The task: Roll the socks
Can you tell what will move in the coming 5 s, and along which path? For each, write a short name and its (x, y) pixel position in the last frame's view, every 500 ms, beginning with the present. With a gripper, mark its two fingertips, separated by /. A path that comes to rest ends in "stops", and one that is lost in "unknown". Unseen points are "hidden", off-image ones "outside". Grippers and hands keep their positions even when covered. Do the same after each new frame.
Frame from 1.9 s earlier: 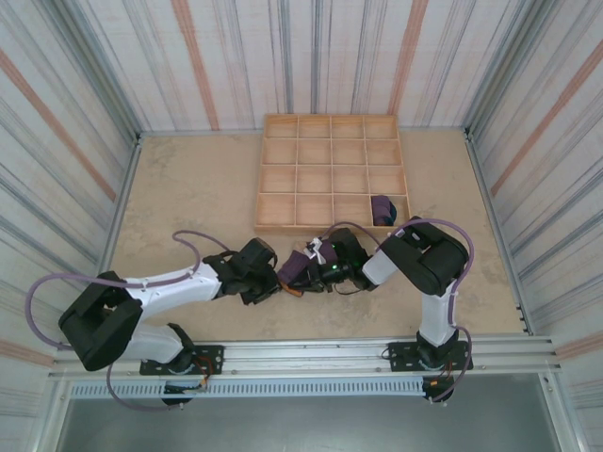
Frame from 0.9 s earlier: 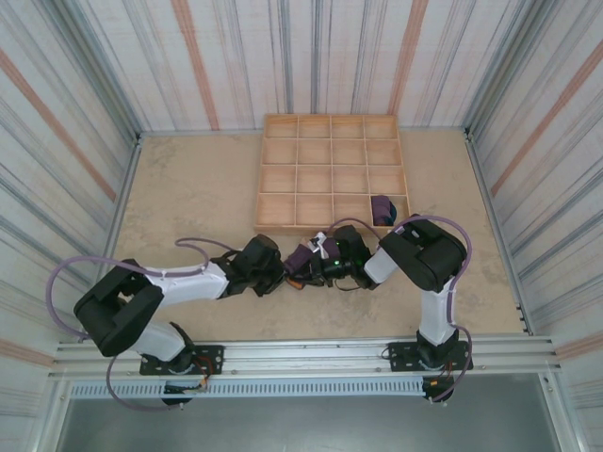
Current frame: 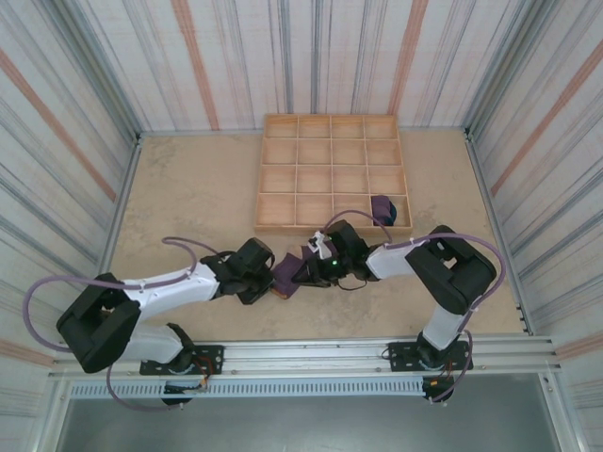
robot's left gripper: (269, 286)/(270, 286) (264, 291)/(264, 290) (265, 291)/(265, 291) (265, 291)/(266, 291) (266, 291)/(266, 291) (266, 291)/(266, 291) (260, 289)/(267, 284) (246, 282)/(263, 268) (248, 282)/(265, 270) (262, 286)/(278, 276) (266, 286)/(282, 276)
robot's right gripper: (293, 281)/(299, 282) (285, 292)/(296, 284) (282, 313)/(291, 293) (271, 317)/(276, 297) (273, 307)/(277, 291) (275, 302)/(279, 290) (276, 296)/(277, 294) (276, 295)/(278, 294) (286, 293)/(287, 292) (294, 284)/(295, 284) (300, 287)/(301, 288)

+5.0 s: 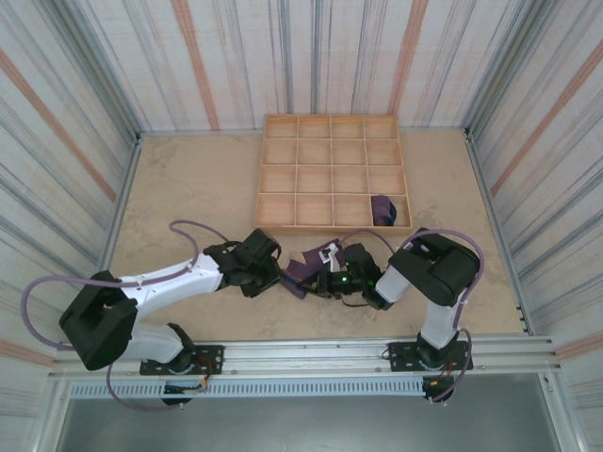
purple sock with beige toe: (313, 266) (312, 267) (312, 267) (312, 268) (310, 269) (307, 272) stops
robot's left gripper: (266, 286)/(282, 276) (279, 285)/(292, 277) (280, 286)/(291, 279) (289, 280)/(290, 279) (281, 283)/(283, 282) (272, 290)/(274, 289) (272, 291)/(274, 289) (271, 291)/(273, 290) (260, 294)/(274, 280) (254, 291)/(273, 273) (259, 292)/(277, 277)
robot's right gripper: (300, 287)/(300, 288) (299, 287)/(301, 288) (299, 287)/(301, 288) (300, 287)/(301, 288) (295, 286)/(308, 287) (296, 298)/(316, 281) (282, 317)/(293, 296) (280, 305)/(286, 293) (283, 298)/(284, 296) (283, 295)/(285, 294) (286, 292)/(288, 292)

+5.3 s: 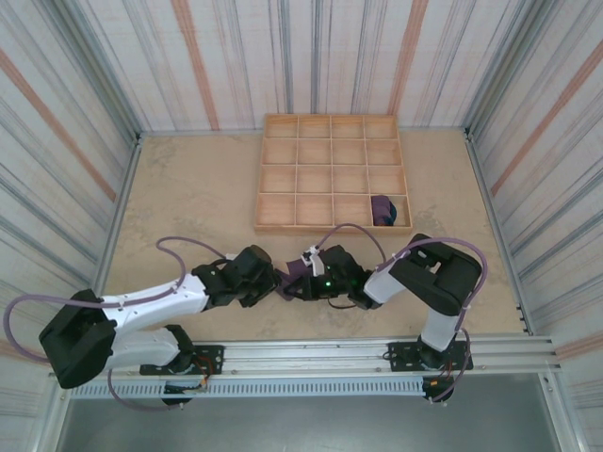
purple sock with beige toe: (304, 274) (305, 272) (306, 270) (303, 268) (294, 275) (294, 276) (297, 276) (299, 277) (302, 278) (303, 282) (306, 287)
robot's left gripper: (264, 291)/(280, 279) (267, 289)/(281, 279) (275, 284)/(284, 278) (276, 280)/(278, 279) (263, 288)/(266, 286) (265, 290)/(268, 288) (268, 291)/(270, 289) (268, 291)/(271, 289) (262, 295)/(278, 282) (248, 292)/(269, 276) (250, 291)/(270, 276)
robot's right gripper: (287, 292)/(288, 292) (289, 290)/(290, 291) (290, 290)/(291, 291) (288, 284)/(297, 288) (297, 295)/(313, 289) (285, 315)/(297, 296) (272, 307)/(282, 289) (277, 299)/(280, 294) (284, 300)/(285, 298) (288, 302)/(290, 300) (293, 304)/(295, 304)

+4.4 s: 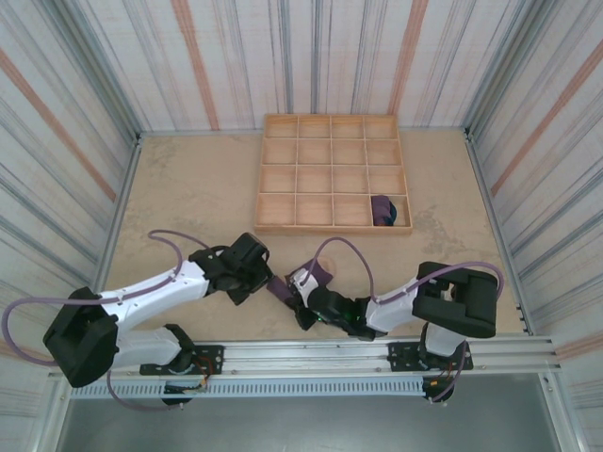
purple sock with beige toe: (302, 282) (305, 286) (308, 291) (313, 292) (318, 292) (322, 293) (323, 294) (324, 294) (324, 290) (312, 280) (293, 268)
robot's left gripper: (249, 292)/(270, 276) (249, 291)/(270, 277) (253, 292)/(272, 279) (268, 288)/(285, 278) (284, 287)/(300, 282) (288, 292)/(302, 287) (291, 294)/(310, 290) (294, 298)/(308, 294) (303, 294)/(305, 293) (282, 276)/(285, 275) (270, 273)/(273, 271)
robot's right gripper: (288, 301)/(290, 300) (292, 304)/(294, 303) (300, 307)/(302, 307) (307, 307)/(309, 308) (309, 307)/(311, 309) (316, 310)/(317, 311) (314, 309)/(315, 311) (313, 309)/(315, 310) (313, 307)/(314, 309) (320, 286)/(337, 290) (298, 287)/(314, 273)

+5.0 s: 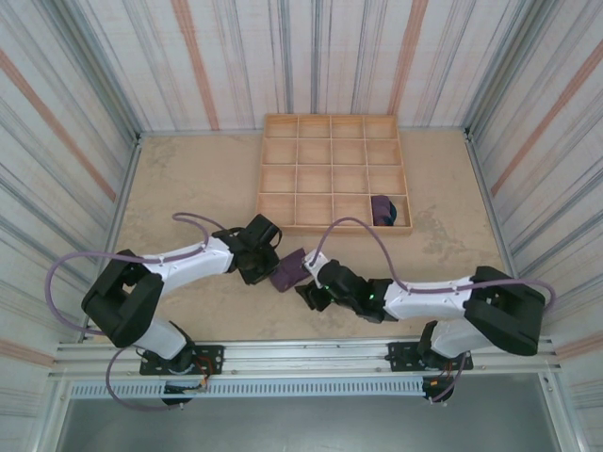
purple sock with beige toe: (293, 268) (294, 269) (296, 270) (298, 273) (301, 278) (298, 284) (295, 291) (294, 299) (289, 306) (286, 310) (286, 310)
robot's left gripper: (270, 273)/(273, 271) (270, 277)/(273, 275) (270, 277)/(273, 275) (271, 277)/(276, 273) (267, 275)/(279, 267) (263, 273)/(276, 265) (266, 252)/(280, 247) (267, 257)/(280, 254) (275, 262)/(287, 259) (284, 270)/(291, 270) (259, 288)/(270, 286)
robot's right gripper: (297, 288)/(313, 273) (277, 300)/(287, 279) (276, 291)/(284, 278) (282, 287)/(284, 284) (289, 289)/(291, 288) (287, 293)/(290, 292) (285, 301)/(288, 300) (286, 313)/(288, 313) (282, 320)/(284, 320) stops

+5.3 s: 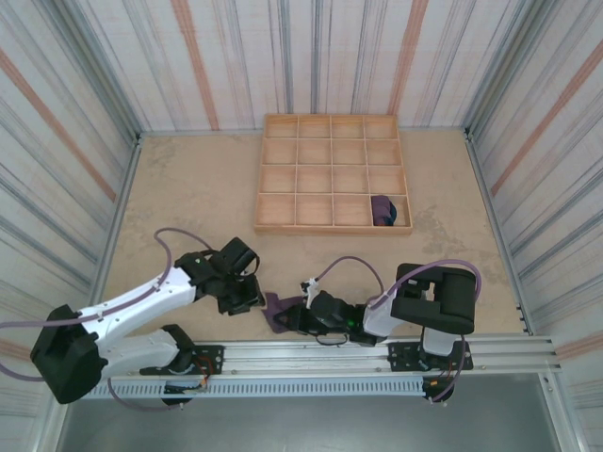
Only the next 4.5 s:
purple sock with beige toe: (285, 311) (285, 311) (286, 311) (288, 300) (289, 290) (289, 288) (289, 287) (285, 283) stops
robot's left gripper: (250, 308)/(264, 303) (256, 317)/(268, 307) (267, 312)/(274, 305) (271, 308)/(276, 303) (268, 293)/(271, 288) (268, 289)/(272, 285) (269, 289)/(272, 285) (271, 291)/(274, 287) (272, 288)/(276, 284) (268, 291)/(271, 287)
robot's right gripper: (279, 321)/(281, 322) (278, 321)/(280, 322) (278, 321)/(280, 322) (283, 315)/(285, 316) (312, 295)/(331, 292) (317, 285)/(333, 284) (300, 277)/(307, 277) (291, 264)/(291, 264) (282, 255)/(282, 255) (281, 247)/(296, 242)

